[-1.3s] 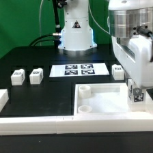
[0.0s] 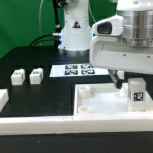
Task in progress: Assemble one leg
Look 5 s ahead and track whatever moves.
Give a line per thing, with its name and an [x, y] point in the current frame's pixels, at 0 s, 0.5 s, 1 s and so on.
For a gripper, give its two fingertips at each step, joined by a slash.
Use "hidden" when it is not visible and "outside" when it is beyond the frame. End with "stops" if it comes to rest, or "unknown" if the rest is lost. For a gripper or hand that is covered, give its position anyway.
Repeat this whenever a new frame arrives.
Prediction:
gripper: [122, 88]/[152, 93] [122, 90]/[152, 88] [127, 90]/[146, 89] [130, 89]/[144, 89] [133, 87]/[144, 91] [136, 87]/[142, 92] [134, 84]/[145, 95] [127, 85]/outside [124, 88]/outside [125, 88]/outside [132, 88]/[145, 86]

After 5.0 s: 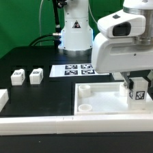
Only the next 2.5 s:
gripper: [132, 88]/[145, 86] [132, 86]/[146, 87] [133, 86]/[145, 89] [136, 85]/[141, 91] [138, 85]/[139, 91] [138, 81]/[141, 95]

